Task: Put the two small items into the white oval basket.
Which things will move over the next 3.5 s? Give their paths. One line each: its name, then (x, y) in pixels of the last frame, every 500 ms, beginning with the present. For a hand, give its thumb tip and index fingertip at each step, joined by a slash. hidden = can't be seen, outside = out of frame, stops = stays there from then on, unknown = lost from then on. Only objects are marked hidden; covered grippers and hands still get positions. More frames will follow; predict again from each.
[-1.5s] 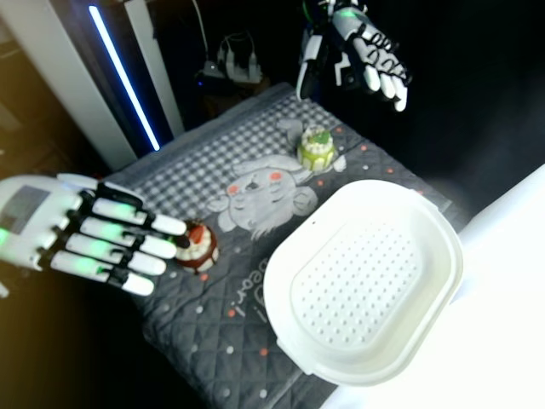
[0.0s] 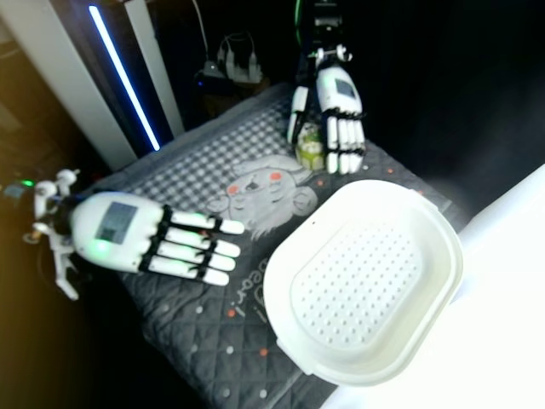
green toy cake: (314, 148) (312, 136) (322, 113) (359, 149) (379, 189) (374, 237) (348, 243) (343, 244)
chocolate strawberry toy cake: (195, 247) hidden hidden hidden hidden (318, 282) (311, 279) (310, 278)
left robot hand: (192, 222)/(243, 228) (187, 228)/(211, 235) (194, 198)/(224, 205) (266, 227)/(295, 233) (315, 241)/(352, 246) (330, 233)/(390, 238) (293, 210)/(353, 231) (201, 169)/(265, 177)
right robot hand: (291, 142)/(331, 171) (295, 142)/(315, 158) (305, 117)/(322, 133) (338, 156)/(376, 171) (357, 185)/(421, 206) (352, 198)/(451, 236) (358, 152)/(466, 164) (335, 97)/(428, 73)

